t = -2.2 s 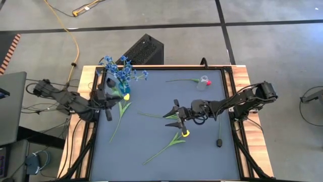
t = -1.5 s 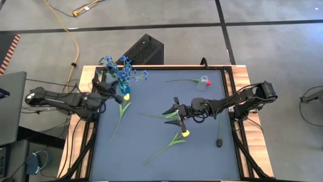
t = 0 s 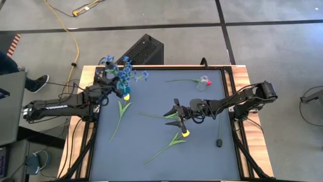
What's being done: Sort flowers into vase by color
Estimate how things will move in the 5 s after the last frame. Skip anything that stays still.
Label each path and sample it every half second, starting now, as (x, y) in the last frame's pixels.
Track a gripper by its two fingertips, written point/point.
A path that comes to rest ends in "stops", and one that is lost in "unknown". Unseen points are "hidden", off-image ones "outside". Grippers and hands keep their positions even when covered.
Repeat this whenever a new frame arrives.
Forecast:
black tulip: (220, 125) (220, 125) (220, 125) (220, 125) (220, 125) (220, 125) (220, 125) (220, 125) (220, 125) (222, 126) (208, 136)
yellow tulip: (169, 145) (169, 145) (169, 145) (169, 145) (169, 145) (169, 145) (169, 145) (169, 145) (169, 145) (169, 145) (160, 150)
robot's left gripper: (119, 77)/(119, 77) (121, 82)/(121, 82) (120, 82)/(120, 82) (120, 82)/(123, 84) (117, 89)/(121, 91) (118, 107)/(121, 110) (122, 117)/(124, 121) (123, 115)/(126, 119) (123, 115)/(126, 119) (124, 115)/(126, 119) (134, 119)/(135, 124)
robot's right gripper: (165, 124)/(163, 116) (165, 124)/(163, 116) (165, 124)/(163, 116) (170, 123)/(168, 115) (182, 122)/(181, 115) (201, 129)/(198, 122) (204, 137)/(199, 131) (221, 128)/(214, 125) (223, 130)/(218, 127) (219, 134)/(219, 134) (189, 141)/(189, 140)

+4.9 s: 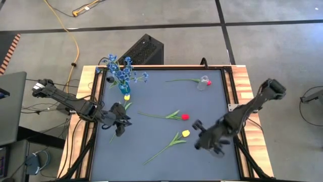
black tulip: (215, 139) (181, 125) (177, 128) (167, 139) (160, 142) (155, 141) (149, 141) (153, 133) (156, 126) (156, 126) (155, 124)
yellow tulip: (169, 145) (125, 170) (125, 170) (125, 170) (125, 168) (125, 164) (124, 161) (131, 155) (136, 150) stops
robot's left gripper: (131, 119)/(132, 124) (144, 120)/(144, 126) (140, 124)/(139, 129) (135, 124)/(134, 130) (133, 124)/(132, 130) (131, 123)/(130, 129) (131, 124)/(130, 129) (132, 123)/(131, 128) (145, 126)/(144, 132) (151, 126)/(149, 132) (150, 123)/(150, 126)
robot's right gripper: (198, 142)/(197, 142) (172, 130)/(171, 129) (169, 134)/(168, 133) (163, 151)/(162, 151) (147, 156)/(147, 155) (144, 157)/(143, 156) (141, 144)/(141, 143) (147, 134)/(146, 133) (152, 130)/(152, 129) (151, 128)/(151, 128) (153, 126)/(152, 126)

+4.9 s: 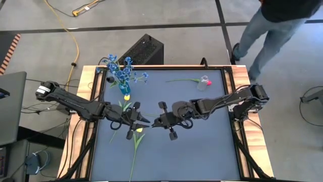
black tulip: (156, 124) (151, 121) (149, 120) (137, 114) (119, 87) (110, 57) (111, 41) (119, 47) (121, 53) (121, 56) (122, 58)
robot's left gripper: (150, 123)/(149, 126) (150, 123)/(150, 126) (150, 123)/(150, 125) (150, 122)/(150, 122) (135, 96)/(135, 96) (118, 64)/(118, 64) (123, 47)/(123, 47) (120, 49)/(120, 49) (122, 55)/(122, 55) (121, 58)/(121, 58) (122, 61)/(122, 61)
robot's right gripper: (153, 127)/(153, 126) (151, 122)/(151, 122) (150, 122)/(150, 121) (151, 123)/(150, 118) (163, 113)/(162, 104) (167, 116)/(166, 107) (168, 120)/(167, 111) (169, 120)/(168, 112) (168, 120)/(167, 111) stops

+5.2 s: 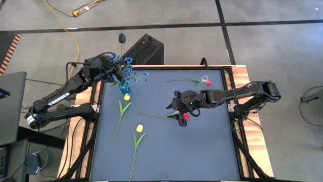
black tulip: (122, 58) (120, 63) (121, 65) (121, 67) (122, 70) (122, 73) (122, 74) (120, 73) (118, 73) stops
robot's left gripper: (122, 62)/(122, 62) (121, 66)/(121, 66) (120, 68)/(120, 68) (121, 71)/(121, 71) (122, 74)/(122, 74) (123, 77)/(123, 77) (123, 79)/(123, 79) (121, 78)/(122, 79) (117, 73)/(119, 75) (116, 68)/(118, 70) (113, 68)/(117, 70)

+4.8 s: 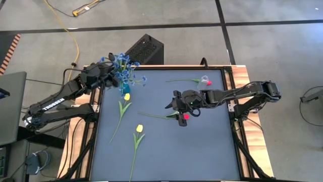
robot's left gripper: (114, 67)/(117, 69) (112, 67)/(118, 69) (111, 66)/(117, 68) (105, 63)/(111, 63) (96, 56)/(102, 58) (114, 63)/(116, 70) (121, 71)/(122, 79) (131, 96)/(129, 104) (145, 124)/(143, 131) (156, 127)/(155, 134) (165, 119)/(165, 125)
robot's right gripper: (167, 117)/(165, 108) (167, 118)/(166, 109) (167, 118)/(166, 110) (167, 118)/(166, 109) (169, 119)/(167, 110) (179, 118)/(179, 110) (175, 104)/(177, 97) (172, 114)/(173, 107) (171, 125)/(171, 118) (174, 133)/(174, 125) (181, 144)/(180, 135)

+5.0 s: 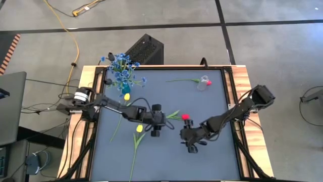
red tulip: (166, 116) (166, 116) (165, 116) (166, 111) (170, 102) (168, 102) (167, 103) (167, 102) (183, 86) (205, 63) (210, 58)
robot's left gripper: (165, 119)/(165, 125) (164, 113)/(164, 118) (161, 120)/(161, 120) (162, 108)/(162, 108) (166, 108)/(166, 108) (164, 108)/(164, 108) (164, 107)/(164, 107) (164, 105)/(164, 105) (157, 101)/(158, 105) (160, 110)/(160, 115) (159, 111)/(160, 115)
robot's right gripper: (181, 144)/(180, 135) (183, 139)/(182, 132) (182, 134)/(181, 126) (184, 147)/(181, 138) (170, 132)/(169, 123) (163, 120)/(163, 111) (157, 115)/(156, 106) (156, 107)/(156, 106) (175, 96)/(175, 96) (201, 69)/(201, 68) (204, 66)/(205, 66)

